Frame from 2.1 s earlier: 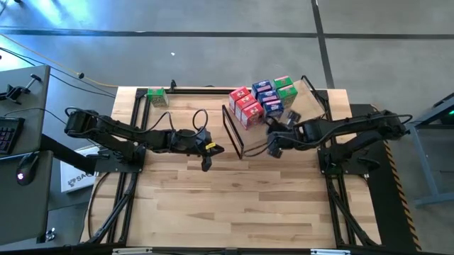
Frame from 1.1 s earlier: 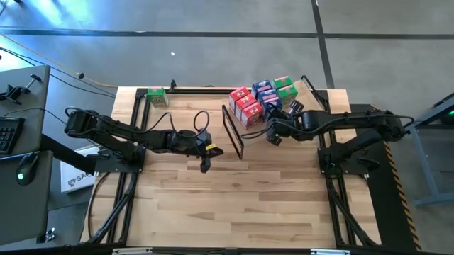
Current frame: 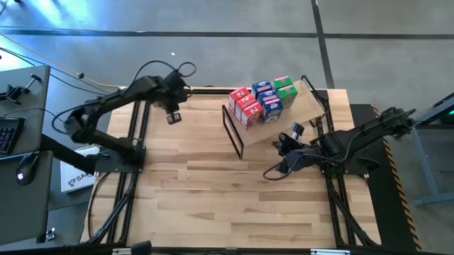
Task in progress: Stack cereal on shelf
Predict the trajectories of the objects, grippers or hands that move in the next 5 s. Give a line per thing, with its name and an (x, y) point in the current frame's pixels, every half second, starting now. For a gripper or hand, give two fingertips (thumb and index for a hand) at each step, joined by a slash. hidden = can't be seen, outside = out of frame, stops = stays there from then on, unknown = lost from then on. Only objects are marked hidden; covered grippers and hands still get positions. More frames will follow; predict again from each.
green cereal box: (158, 98) (158, 98) (156, 98) (154, 99) (154, 99) (156, 102) (158, 104) (158, 105) (157, 104) (158, 105) (163, 114)
robot's left gripper: (176, 107)/(177, 109) (163, 91)/(164, 102) (160, 86)/(160, 98) (153, 87)/(155, 98) (155, 90)/(156, 98) (158, 94)/(159, 98) (166, 103)/(167, 103) (157, 93)/(161, 102) (154, 91)/(159, 101) (159, 98)/(163, 105) (161, 103)/(163, 108)

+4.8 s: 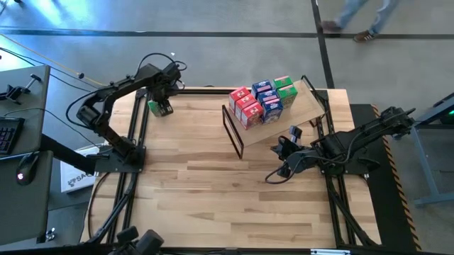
green cereal box: (158, 106) (170, 125) (194, 157) (213, 166) (223, 171) (227, 174) (230, 175) stops
robot's left gripper: (159, 101)/(162, 106) (172, 119)/(174, 124) (199, 153)/(200, 159) (224, 162)/(224, 168) (228, 167)/(227, 176) (231, 169)/(229, 177) (224, 178)/(224, 179) (214, 172)/(214, 173) (213, 168)/(213, 169) stops
robot's right gripper: (271, 149)/(271, 149) (272, 151)/(272, 151) (270, 163)/(270, 163) (271, 166)/(271, 166) (271, 166)/(271, 166) (271, 166)/(271, 166) (266, 167)/(266, 167) (247, 173)/(247, 170) (230, 182)/(232, 168) (228, 180)/(231, 168) (231, 181)/(232, 173)

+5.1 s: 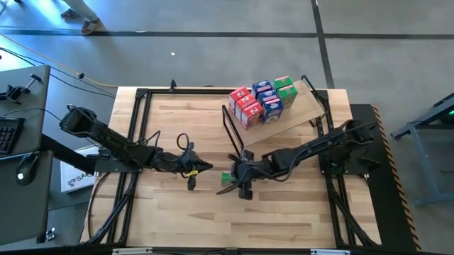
green cereal box: (231, 178) (266, 164) (294, 130) (299, 116) (295, 111) (294, 106) stops
robot's left gripper: (213, 167)/(213, 167) (213, 167)/(213, 167) (213, 166)/(213, 166) (214, 162)/(214, 162) (214, 162)/(214, 162) (214, 162)/(214, 162) (214, 161)/(214, 161) (215, 156)/(215, 156) stops
robot's right gripper: (232, 181)/(232, 174) (265, 170)/(265, 162) (296, 137)/(297, 129) (300, 122)/(301, 114) (294, 116)/(295, 107) (292, 109)/(295, 98) (307, 107)/(312, 101) (303, 109)/(304, 109) (306, 109)/(307, 108) (298, 121)/(298, 121) (293, 117)/(293, 117)

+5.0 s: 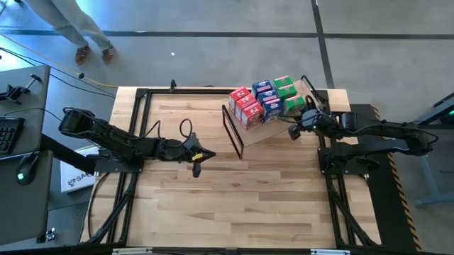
robot's right gripper: (293, 117)/(293, 117) (298, 118)/(298, 118) (297, 115)/(297, 115) (295, 116)/(295, 116) (304, 117)/(304, 117) (297, 115)/(297, 115) (292, 118)/(293, 118) (286, 117)/(286, 117) (285, 124)/(285, 123) (279, 135)/(279, 135) (271, 150)/(271, 150)

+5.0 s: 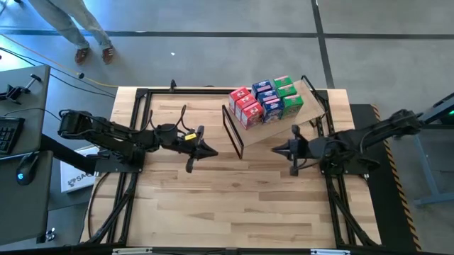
robot's left gripper: (218, 154)/(218, 154) (210, 142)/(210, 142) (206, 136)/(206, 136) (205, 134)/(205, 134) (202, 136)/(202, 136) (190, 133)/(190, 133) (185, 128)/(185, 128) (179, 124)/(179, 124) stops
robot's right gripper: (271, 150)/(271, 150) (281, 146)/(281, 146) (287, 141)/(287, 141) (285, 138)/(285, 138) (290, 134)/(290, 134) (290, 132)/(290, 132) (290, 130)/(290, 130) (290, 127)/(290, 127) (293, 123)/(293, 123) (299, 117)/(299, 117) (293, 123)/(293, 123)

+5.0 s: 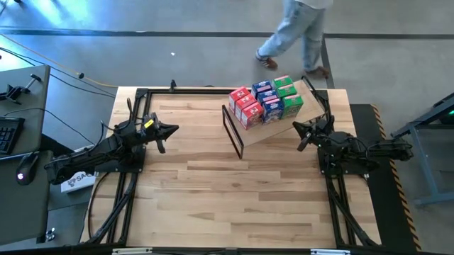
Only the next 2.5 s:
gloved hand: outside outside outside (1, 186)/(7, 174) (6, 171)/(16, 160) (10, 172)/(19, 159)

